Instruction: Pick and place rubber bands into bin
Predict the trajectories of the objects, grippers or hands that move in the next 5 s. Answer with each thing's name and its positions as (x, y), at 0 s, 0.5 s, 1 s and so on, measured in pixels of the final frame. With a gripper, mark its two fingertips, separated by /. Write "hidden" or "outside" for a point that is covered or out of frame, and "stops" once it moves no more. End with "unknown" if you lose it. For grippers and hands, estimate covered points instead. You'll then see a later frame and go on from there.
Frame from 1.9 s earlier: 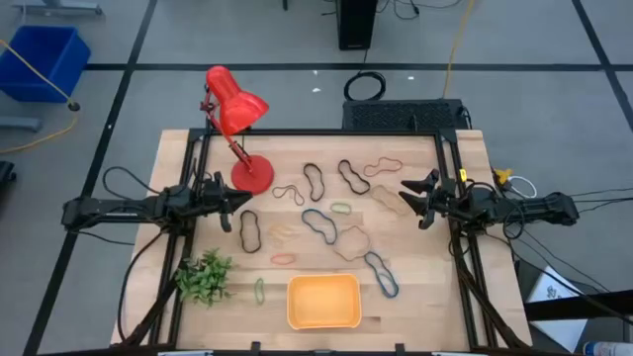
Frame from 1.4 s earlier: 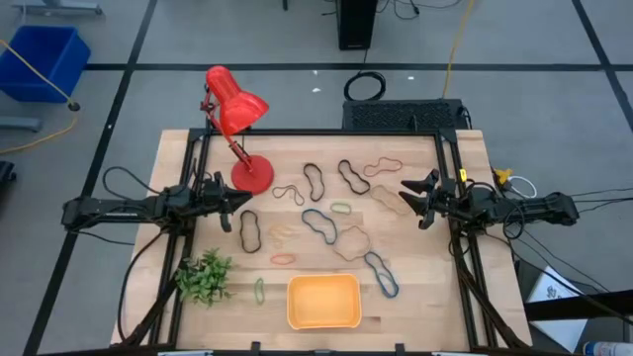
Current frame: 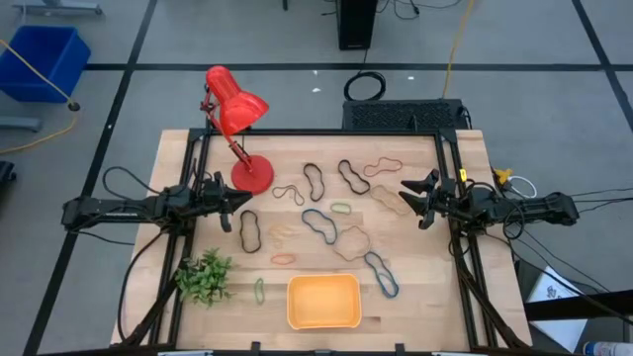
large blue rubber band: (382, 274) (382, 274) (382, 274) (382, 274) (382, 274) (382, 274) (382, 274) (382, 274) (381, 273) (372, 244) (360, 238)
small blue rubber band: (387, 284) (387, 284) (387, 284) (387, 284) (387, 284) (387, 284) (387, 284) (387, 284) (387, 283) (378, 259) (375, 246)
robot's right gripper: (396, 195)/(398, 186) (396, 195)/(398, 186) (397, 191)/(400, 181) (396, 187)/(400, 178) (374, 207)/(376, 195) (371, 250)/(371, 239) (375, 261)/(375, 250) (375, 256)/(375, 256) (373, 250)/(373, 250) (365, 216)/(365, 216) (358, 214)/(358, 214)

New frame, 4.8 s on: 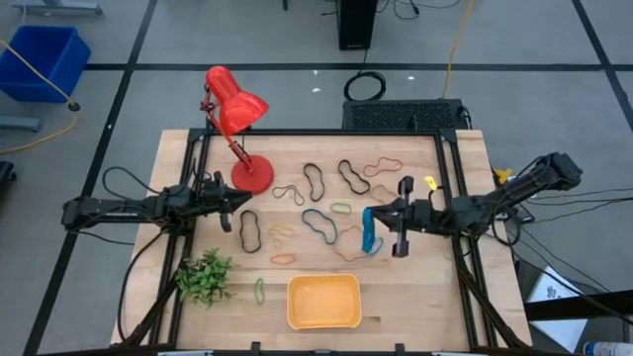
large blue rubber band: (368, 229) (349, 250) (325, 278) (322, 286) (320, 291) (320, 293) (320, 299) (318, 306) stops
robot's left gripper: (252, 194)/(253, 197) (252, 194)/(253, 197) (252, 194)/(253, 197) (252, 194)/(253, 197) (252, 194)/(253, 197) (252, 194)/(253, 197) (253, 194)/(253, 197) (252, 193)/(253, 196) (250, 193)/(250, 196) (251, 195)/(249, 202) (251, 217)/(246, 225)
robot's right gripper: (366, 210)/(366, 210) (340, 236)/(340, 236) (320, 272)/(320, 272) (318, 285)/(318, 285) (330, 292)/(330, 292) (329, 294)/(329, 291) (327, 299)/(326, 287) (323, 285)/(323, 269) (325, 281)/(325, 266) (324, 278)/(324, 262) (353, 265)/(349, 249)

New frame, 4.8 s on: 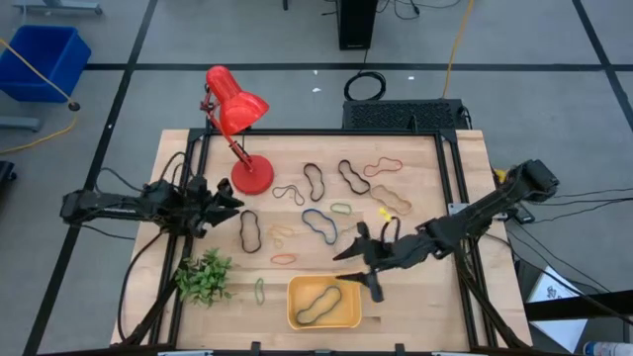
small green rubber band: (259, 291) (259, 291) hidden hidden hidden hidden hidden hidden (312, 287) (317, 288) (316, 297)
robot's left gripper: (245, 206)/(240, 214) (265, 254)/(260, 264) (271, 281)/(268, 291) (264, 276)/(263, 285) (259, 277)/(258, 285) (255, 280)/(254, 289) (254, 284)/(254, 285) (258, 287)/(258, 287) (296, 287)/(296, 288) (313, 285)/(313, 285) (311, 297)/(311, 298)
robot's right gripper: (337, 275)/(335, 259) (363, 259)/(359, 244) stops

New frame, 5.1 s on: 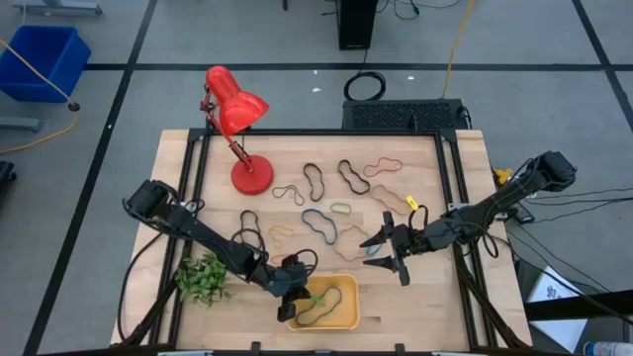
robot's left gripper: (310, 296)/(310, 298) (316, 297)/(316, 299) (316, 301)/(315, 303) (316, 299)/(316, 302) (315, 299)/(313, 307) (297, 270)/(294, 279) (271, 247)/(268, 256) stops
robot's right gripper: (363, 262)/(360, 247) (363, 262)/(360, 247) (363, 262)/(360, 247) (363, 262)/(360, 247) (363, 262)/(360, 247) (377, 247)/(378, 233) (377, 239)/(379, 226) (374, 246)/(375, 234) (373, 246)/(374, 234) (374, 246)/(375, 235) (375, 242)/(375, 241)

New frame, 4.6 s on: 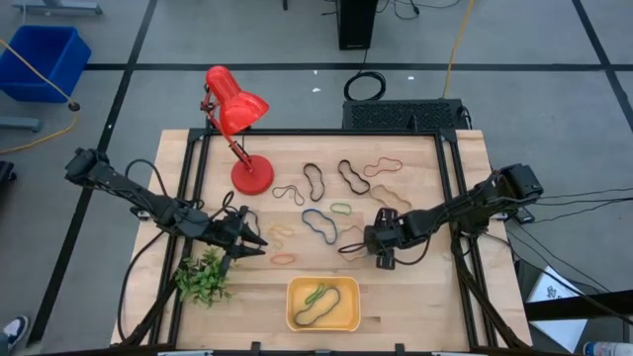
small blue rubber band: hidden hidden hidden (363, 234) (348, 274) (337, 300) (334, 303) stops
robot's left gripper: (268, 245)/(266, 254) (268, 245)/(266, 254) (268, 245)/(266, 254) (268, 245)/(266, 254) (268, 245)/(266, 254) (268, 246)/(266, 254) (268, 246)/(266, 254) (268, 246)/(266, 254) (268, 246)/(266, 254) (269, 234)/(268, 242) (244, 207)/(247, 214)
robot's right gripper: (374, 246)/(375, 236) (375, 241)/(375, 241) (376, 240)/(376, 240) (363, 228)/(363, 228) (338, 270)/(338, 270) (335, 293)/(335, 293) (336, 296)/(336, 296) (336, 297)/(336, 295) (337, 299)/(334, 288) (345, 259)/(346, 245) (346, 245)/(348, 233)

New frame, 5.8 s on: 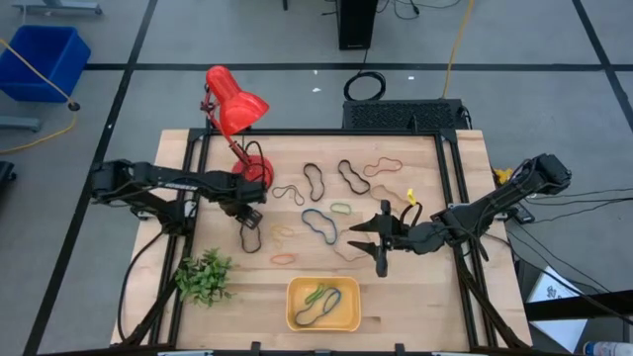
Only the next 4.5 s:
black rubber band: (250, 231) (250, 231) (253, 233) (261, 238) (270, 246) (292, 268) (311, 287) (315, 294) (318, 301) (320, 305)
robot's left gripper: (237, 211)/(243, 215) (242, 215)/(244, 217) (243, 225)/(244, 225) (252, 241)/(252, 241) (275, 231)/(275, 231) (308, 257)/(308, 258) (324, 291)/(324, 291) (323, 303)/(323, 303) (323, 300)/(323, 300) (320, 296)/(320, 297)
robot's right gripper: (348, 241)/(350, 229) (348, 241)/(350, 229) (348, 242)/(350, 229) (349, 248)/(349, 235) (348, 248)/(349, 235) (349, 250)/(349, 238) (351, 261)/(349, 247) stops

